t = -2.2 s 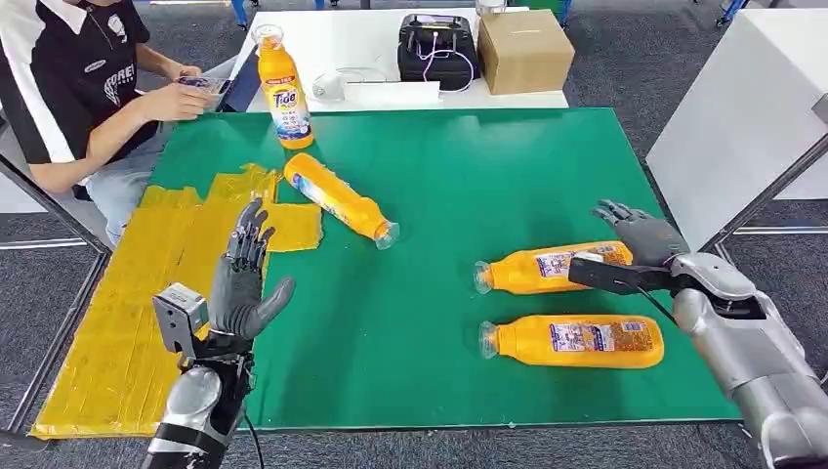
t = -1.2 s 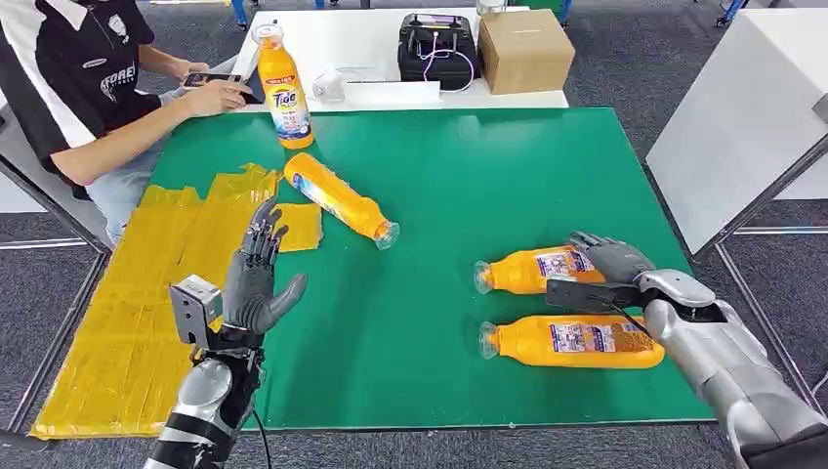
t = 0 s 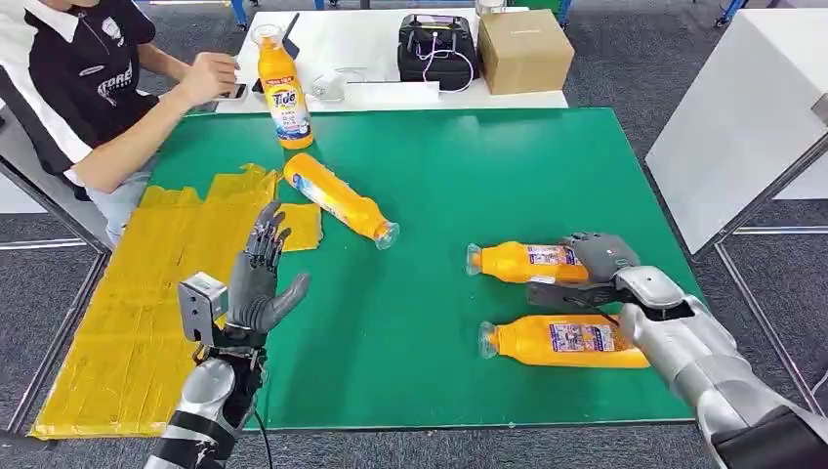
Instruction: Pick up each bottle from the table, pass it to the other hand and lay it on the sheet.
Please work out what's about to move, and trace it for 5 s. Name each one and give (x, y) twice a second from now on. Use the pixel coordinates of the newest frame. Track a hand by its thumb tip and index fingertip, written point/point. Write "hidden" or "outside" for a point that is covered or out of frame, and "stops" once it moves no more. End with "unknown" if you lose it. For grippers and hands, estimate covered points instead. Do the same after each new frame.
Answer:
orange detergent bottle: (546, 263) (501, 234) (456, 213) (409, 222) (362, 231) (338, 246) (317, 262) (313, 253) (309, 245) (307, 236) (289, 249)
orange detergent bottle: (338, 200) (334, 199) (324, 191) (285, 153) (247, 115) stops
left robot hand: (305, 275)/(277, 202) (308, 285)/(279, 211) (313, 292)/(283, 218) (326, 289)/(296, 218) (339, 285)/(308, 218) (341, 285)/(310, 212) (342, 285)/(317, 201) (337, 279)/(312, 202) (333, 272)/(307, 203) (328, 266)/(303, 202) (310, 274)/(303, 220)
right robot hand: (564, 282)/(560, 241) (522, 267)/(528, 216) (480, 256)/(492, 198) (435, 267)/(443, 208) (389, 279)/(395, 219) (366, 294)/(368, 233) (347, 308)/(347, 249) (358, 304)/(373, 233) (369, 300)/(398, 216) (385, 293)/(430, 198) (400, 282)/(460, 183)
human hand on the left: (233, 69)/(239, 64) (265, 146)/(272, 122) (289, 204)/(296, 167) (281, 187)/(282, 162) (272, 170)/(268, 157) (248, 138)/(248, 133) (215, 98)/(222, 105) (217, 97)/(226, 106) stops

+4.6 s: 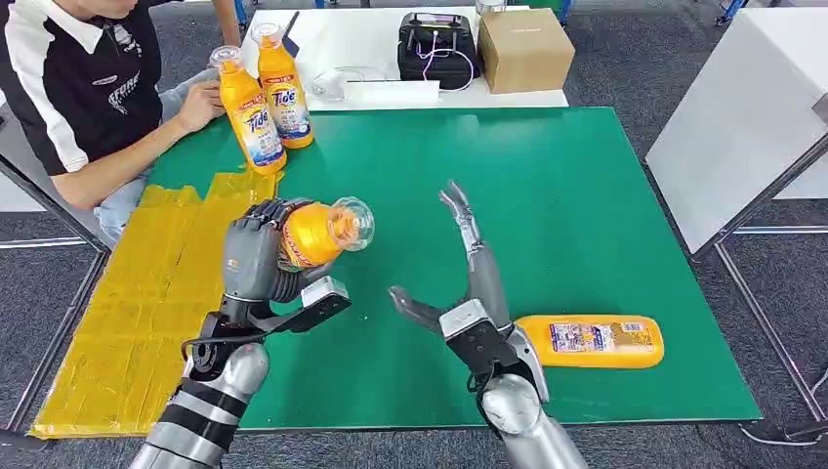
orange detergent bottle: (308, 234) (284, 252) (264, 267) (263, 262) (274, 245) (278, 244) (273, 262) (274, 266) (281, 258) (266, 226) (150, 119)
left robot hand: (326, 266)/(303, 201) (307, 276)/(304, 224) (289, 287)/(299, 243) (282, 283)/(292, 240) (286, 269)/(295, 226) (290, 265)/(292, 220) (298, 251)/(270, 191) (295, 238)/(243, 170) (282, 237)/(216, 176) (278, 251)/(211, 196) (281, 255)/(217, 198)
right robot hand: (392, 290)/(441, 193) (403, 280)/(465, 181) (410, 275)/(479, 174) (411, 276)/(478, 175) (409, 278)/(476, 176) (407, 280)/(472, 179) (408, 281)/(474, 181) (409, 281)/(474, 182) (412, 305)/(457, 211) (435, 354)/(446, 266) (467, 373)/(472, 288)
human hand on the left: (220, 89)/(229, 97) (220, 93)/(230, 102) (220, 95)/(230, 105) (220, 95)/(230, 105) (220, 95)/(231, 105) (221, 96)/(232, 106) (221, 96)/(232, 106) (221, 96)/(232, 106) (219, 158)/(237, 158) (214, 231)/(226, 205) (175, 146)/(204, 132)

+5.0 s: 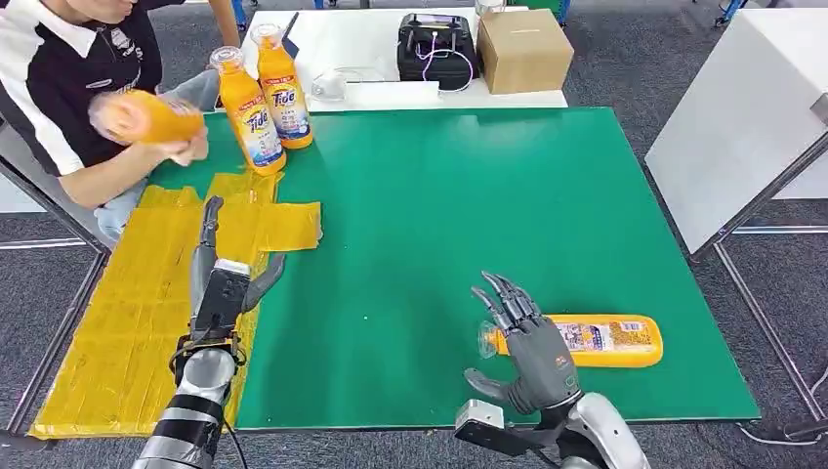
orange detergent bottle: (150, 119) (180, 60) (230, 75) stops
orange detergent bottle: (574, 341) (574, 341) (574, 341) (574, 336) (573, 331) (571, 328) (567, 325) (565, 320) (554, 307) (536, 286) (510, 243)
left robot hand: (281, 255)/(217, 198) (279, 255)/(216, 198) (283, 255)/(221, 196) (283, 253)/(220, 193) (282, 252)/(219, 191) (284, 252)/(221, 191) (286, 253)/(225, 192) (288, 254)/(229, 193) (296, 259)/(244, 199) (308, 269)/(265, 206) (331, 288)/(301, 214)
right robot hand: (467, 373)/(472, 288) (528, 377)/(533, 293) (541, 376)/(547, 302) (574, 367)/(586, 292) (607, 359)/(625, 282) (595, 354)/(612, 282) (569, 351)/(577, 282) (564, 349)/(569, 288) (556, 337)/(562, 278) (544, 321)/(551, 262) (513, 286)/(534, 232)
human hand on the left: (175, 146)/(204, 132) (215, 96)/(229, 110) (226, 111)/(242, 132) (221, 100)/(234, 117) (215, 89)/(227, 103) stops

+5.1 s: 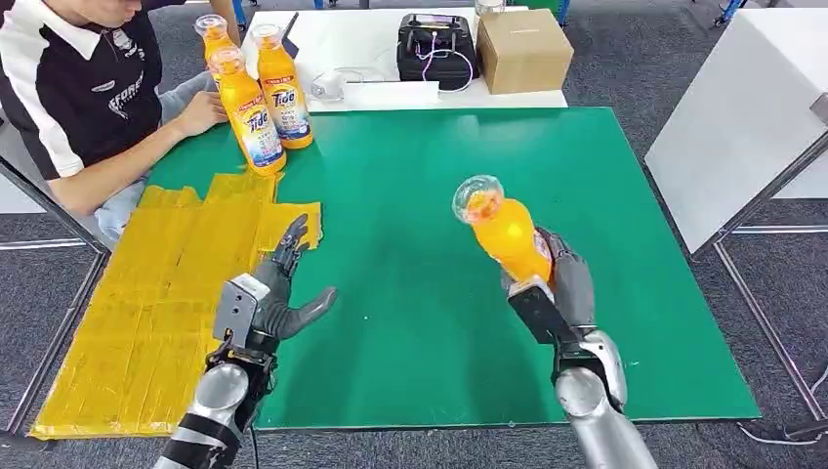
orange detergent bottle: (510, 237) (458, 225) (401, 234) (355, 254) (340, 261) (340, 260) (339, 260) (330, 257) (292, 236) (270, 232) (263, 242)
left robot hand: (334, 289)/(305, 215) (355, 291)/(329, 209) (367, 291)/(338, 209) (370, 292)/(339, 208) (371, 292)/(345, 202) (371, 290)/(345, 207) (368, 284)/(338, 229) (360, 271)/(332, 229) (330, 259)/(302, 205) (310, 253)/(291, 200) (298, 261)/(288, 210)
right robot hand: (506, 280)/(534, 231) (447, 271)/(484, 226) (397, 283)/(429, 233) (365, 305)/(385, 246) (353, 316)/(371, 255) (350, 318)/(372, 257) (346, 323)/(371, 257) (342, 336)/(360, 246) (346, 336)/(358, 249) (357, 326)/(378, 229) (364, 322)/(390, 221)

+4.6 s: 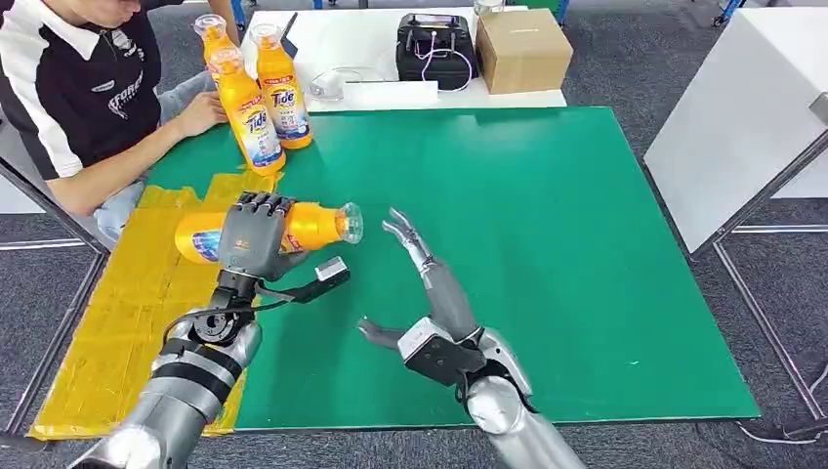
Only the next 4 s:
orange detergent bottle: (267, 232) (262, 244) (257, 256) (255, 264) (264, 257) (274, 250) (281, 245) stops
left robot hand: (307, 253)/(290, 200) (296, 263)/(288, 212) (286, 273)/(286, 225) (279, 280)/(285, 234) (282, 276)/(289, 232) (285, 273)/(292, 230) (291, 268)/(297, 223) (310, 263)/(307, 197) (290, 275)/(267, 207)
right robot hand: (360, 324)/(383, 224) (365, 321)/(391, 220) (371, 318)/(400, 217) (375, 316)/(406, 214) (376, 316)/(407, 214) (376, 315)/(407, 214) (378, 315)/(409, 214) (384, 314)/(419, 212) (451, 314)/(507, 234)
human hand on the left: (217, 95)/(229, 106) (217, 95)/(229, 106) (217, 95)/(229, 106) (217, 95)/(229, 106) (217, 95)/(229, 106) (217, 95)/(229, 106) (215, 97)/(227, 107) (201, 109)/(215, 111) (208, 215)/(230, 197)

